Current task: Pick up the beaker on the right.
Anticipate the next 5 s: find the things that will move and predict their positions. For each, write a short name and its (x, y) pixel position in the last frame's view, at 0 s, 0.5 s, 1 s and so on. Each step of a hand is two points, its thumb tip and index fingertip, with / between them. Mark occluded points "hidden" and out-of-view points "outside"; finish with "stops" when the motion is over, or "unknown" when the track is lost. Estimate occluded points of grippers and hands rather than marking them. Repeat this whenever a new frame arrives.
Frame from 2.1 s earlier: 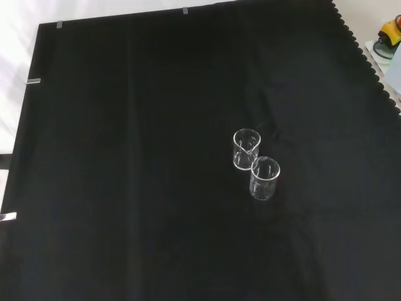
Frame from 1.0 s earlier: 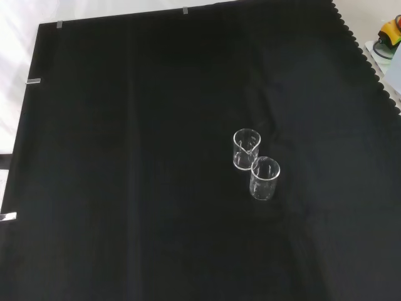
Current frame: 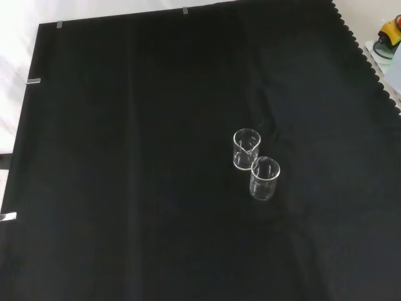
white and black robot hand: outside outside (277, 17)/(238, 14) (273, 23)/(235, 21) (268, 33)/(231, 33) (262, 44)/(226, 44) (256, 56)/(222, 59) (255, 67)/(222, 72) (260, 81)/(225, 85) (266, 91)/(225, 93) (270, 96)/(225, 96)

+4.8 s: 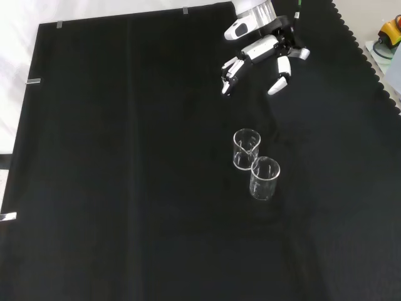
white and black robot hand: (269, 93)/(224, 93) (272, 100)/(225, 99) (273, 106)/(226, 105) (271, 110)/(223, 112) (268, 115)/(220, 119) (265, 117)/(219, 123) (268, 121)/(223, 128) (268, 125)/(224, 133) (266, 126)/(223, 134) (265, 127)/(220, 134) (265, 128)/(218, 135)

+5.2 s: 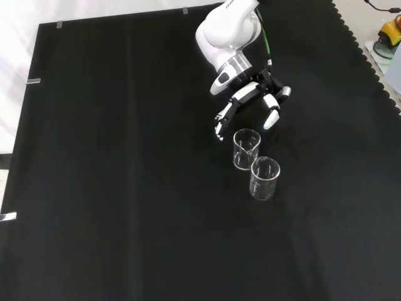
white and black robot hand: (265, 129)/(218, 135) (264, 130)/(217, 136) (265, 132)/(218, 137) (266, 135)/(221, 140) (267, 137)/(224, 144) (268, 138)/(227, 145) (269, 139)/(227, 147) (268, 142)/(225, 149) (265, 143)/(222, 148) (265, 144)/(223, 150) (266, 147)/(225, 153)

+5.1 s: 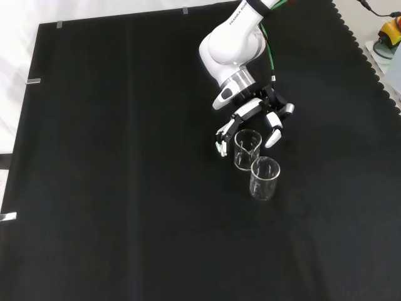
clear glass beaker: (247, 150) (247, 150) (247, 150) (247, 150) (248, 149) (250, 149) (252, 148) (250, 144) (251, 144) (252, 143) (252, 138)
white and black robot hand: (266, 147)/(226, 154) (266, 148)/(226, 155) (266, 151)/(227, 158) (266, 153)/(231, 158) (264, 153)/(234, 157) (267, 153)/(237, 155) (272, 153)/(238, 153) (270, 149)/(236, 149) (270, 149)/(236, 148) (271, 148)/(237, 148) (271, 143)/(237, 144)

